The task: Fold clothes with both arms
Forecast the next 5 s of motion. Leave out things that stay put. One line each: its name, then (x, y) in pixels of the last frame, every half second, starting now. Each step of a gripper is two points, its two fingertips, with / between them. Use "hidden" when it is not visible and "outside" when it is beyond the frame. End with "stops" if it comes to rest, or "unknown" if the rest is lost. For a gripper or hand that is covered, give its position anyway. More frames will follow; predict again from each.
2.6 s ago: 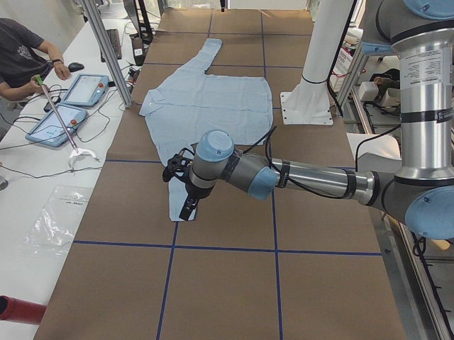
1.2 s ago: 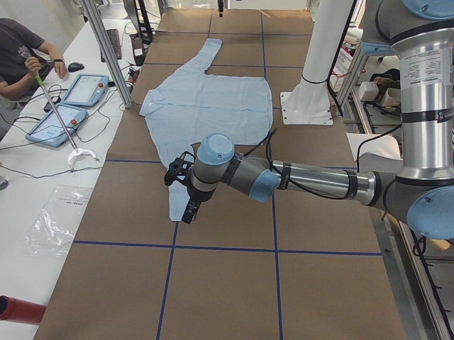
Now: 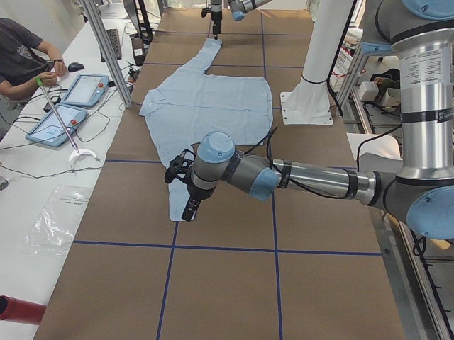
robot's right gripper: (216, 39)/(219, 34) (216, 42)/(219, 37) (217, 42)/(219, 39) (218, 41)/(218, 41) (216, 39)/(216, 39) (207, 39)/(207, 39) (198, 53)/(198, 53) (190, 78)/(190, 78) (189, 91)/(189, 91) (189, 95)/(189, 95) (189, 100)/(189, 100)

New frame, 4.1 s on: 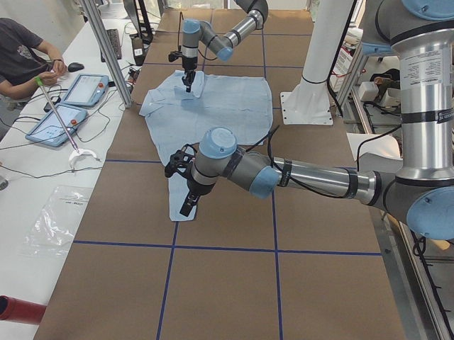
robot's left gripper: (185, 213)/(197, 192) (185, 212)/(197, 192) (185, 212)/(198, 191) (188, 217)/(199, 197) (184, 218)/(190, 198) (187, 218)/(192, 201) (190, 224)/(193, 208) (192, 222)/(194, 210) (192, 220)/(194, 210) (193, 202)/(193, 202) (189, 153)/(189, 152)
robot's right gripper: (189, 93)/(189, 92) (189, 96)/(189, 96) (189, 101)/(189, 101) (191, 105)/(193, 103) (185, 95)/(193, 91) (186, 75)/(194, 71) (188, 69)/(197, 66) (188, 68)/(197, 65) (188, 68)/(197, 65) (189, 68)/(197, 65) (193, 67)/(200, 62)

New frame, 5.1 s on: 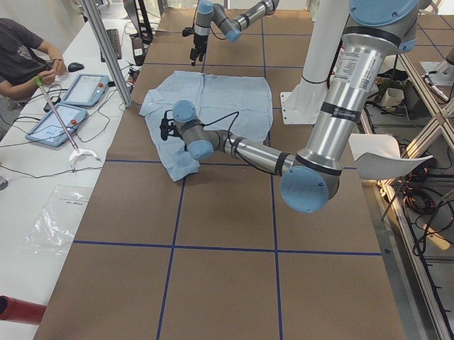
robot's left gripper: (190, 145)/(190, 145) (199, 106)/(199, 106) (198, 81)/(198, 81) (201, 69)/(201, 69) (212, 71)/(210, 63) (219, 71)/(217, 59) (225, 90)/(225, 79) (224, 95)/(225, 84) stops
robot's right gripper: (193, 66)/(200, 62) (194, 61)/(200, 56) (195, 58)/(201, 53) (195, 56)/(201, 51) (198, 54)/(204, 49) (211, 54)/(217, 50) (238, 69)/(245, 66) (260, 78)/(267, 73) (260, 80)/(267, 75) (257, 79)/(263, 75) (258, 80)/(262, 77)

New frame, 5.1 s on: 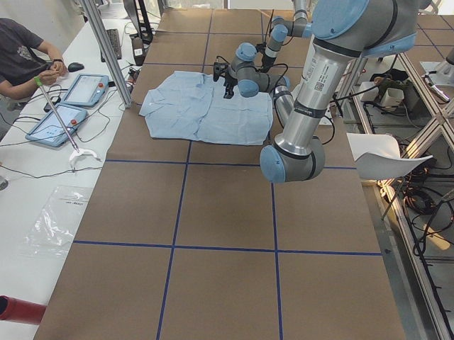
robot's left gripper: (225, 97)/(225, 86) (231, 104)/(230, 93) (250, 121)/(247, 111) (256, 133)/(253, 125) (263, 137)/(260, 130) (265, 139)/(263, 134) (264, 135)/(264, 135) (272, 127)/(272, 126) (277, 107)/(277, 107) (250, 92)/(250, 92) (227, 97)/(227, 97)
robot's right gripper: (259, 80)/(261, 78) (259, 77)/(259, 77) (260, 72)/(260, 72) (261, 70)/(261, 70) (261, 69)/(261, 69) (261, 69)/(261, 69) (261, 69)/(261, 69) (267, 68)/(267, 68) (265, 60)/(265, 60) (248, 52)/(248, 52) (227, 47)/(227, 47)

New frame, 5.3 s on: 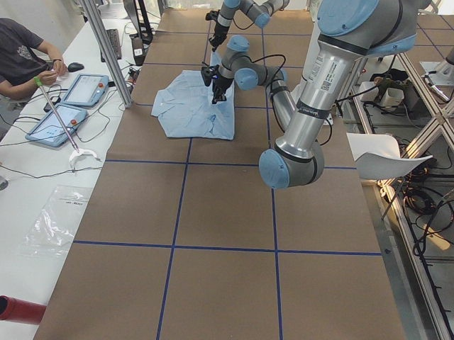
robot's left gripper: (212, 104)/(212, 104) (190, 113)/(190, 113) (177, 123)/(177, 123) (171, 127)/(171, 127) (168, 130)/(168, 130) (167, 132)/(167, 132) (167, 134)/(167, 134) (166, 136)/(166, 133) stops
robot's right gripper: (212, 52)/(212, 52) (197, 58)/(197, 58) (188, 63)/(188, 63) (187, 65)/(187, 65) (187, 66)/(187, 66) (186, 67)/(186, 67) (186, 67)/(186, 67) (183, 68)/(188, 66) (197, 68)/(204, 65) (213, 72)/(220, 69) (217, 73)/(225, 70)

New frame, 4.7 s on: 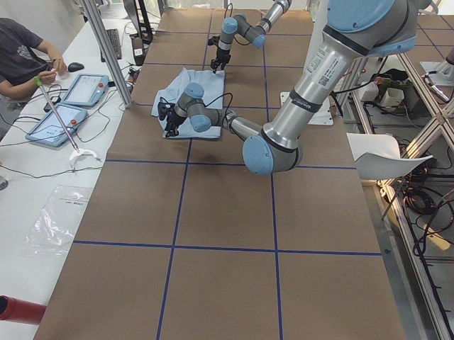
light blue long-sleeved shirt: (191, 106) (191, 105) (191, 105) (196, 103) (215, 97) (234, 92) (249, 87) (249, 87) (249, 87) (249, 87) (241, 90)
robot's left gripper: (167, 136)/(166, 131) (167, 135)/(166, 129) (167, 134)/(167, 128) (168, 133)/(167, 127) (174, 126)/(173, 120) (200, 113)/(199, 106) (239, 108)/(236, 102) (249, 114)/(245, 107) (245, 117)/(242, 110) (243, 119)/(240, 114) (229, 117)/(229, 116)
robot's right gripper: (214, 73)/(222, 70) (219, 73)/(226, 70) (222, 74)/(225, 72) (225, 71)/(225, 71) (250, 65)/(250, 65) (289, 65)/(290, 65) (292, 64)/(296, 59) (253, 64)/(263, 59) (237, 64)/(248, 60) stops

